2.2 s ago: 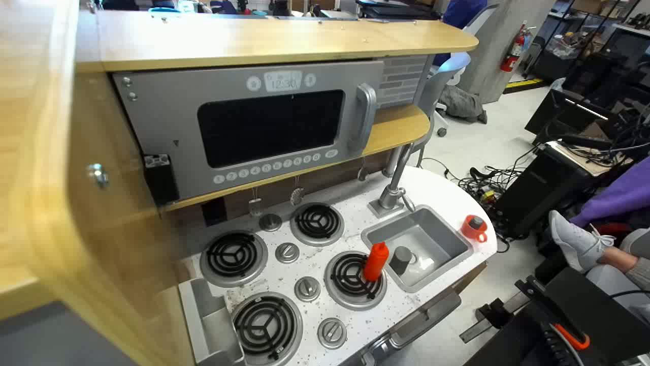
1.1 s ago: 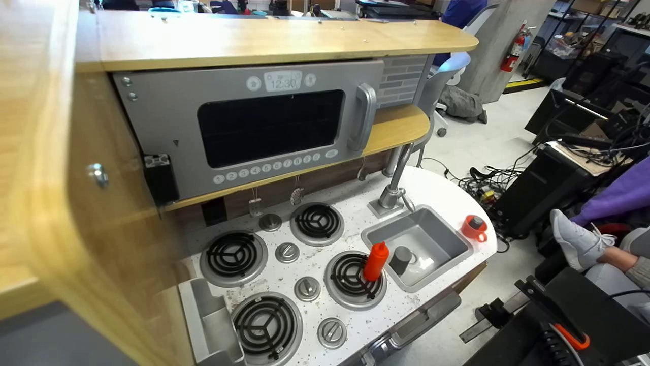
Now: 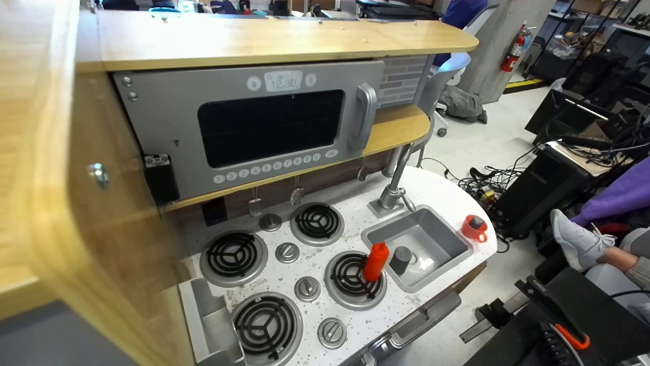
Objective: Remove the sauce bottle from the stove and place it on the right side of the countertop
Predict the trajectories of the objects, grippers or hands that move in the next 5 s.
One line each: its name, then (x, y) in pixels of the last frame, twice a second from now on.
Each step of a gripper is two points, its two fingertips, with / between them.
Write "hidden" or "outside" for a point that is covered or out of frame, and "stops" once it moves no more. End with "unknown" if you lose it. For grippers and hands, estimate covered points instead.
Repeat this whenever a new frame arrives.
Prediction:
red sauce bottle: (376, 261) (376, 261) (376, 261) (376, 261) (376, 261) (376, 261) (376, 261) (376, 261) (378, 259) (389, 246) (429, 229)
gripper: outside (631, 173)/(587, 193) (533, 194)/(497, 215) (485, 211)/(452, 235) (450, 218)/(418, 244) (419, 224)/(386, 249) (408, 232)/(376, 256) (401, 239)/(371, 263) (393, 250)/(374, 266) (393, 247)/(381, 256) (446, 228)/(433, 234)

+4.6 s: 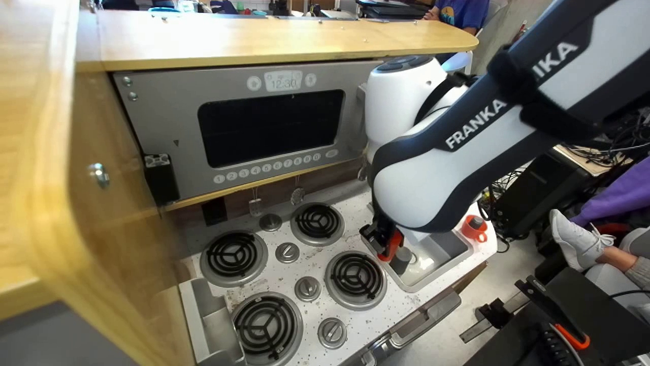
red sauce bottle: (391, 243) (438, 226) (466, 214) (464, 201) (458, 191) (449, 194) (442, 194) (439, 191) stops
gripper: (398, 243)/(386, 252) (457, 225)/(444, 230) (476, 216)/(462, 217) (470, 210)/(456, 208) (465, 192)/(451, 187) (453, 193)/(441, 187) (446, 201)/(435, 195) (446, 195)/(434, 188) (454, 195)/(428, 181) (453, 182)/(425, 168) (466, 176)/(440, 158)

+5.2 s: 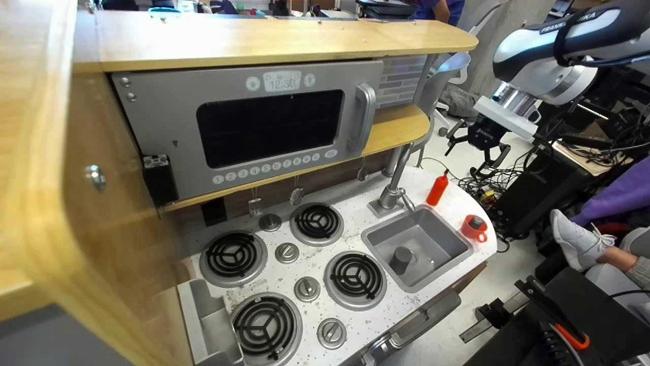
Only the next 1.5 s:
gripper: (475, 173)/(448, 156) (481, 178)/(451, 164) (480, 187)/(450, 182) (484, 204)/(458, 212)

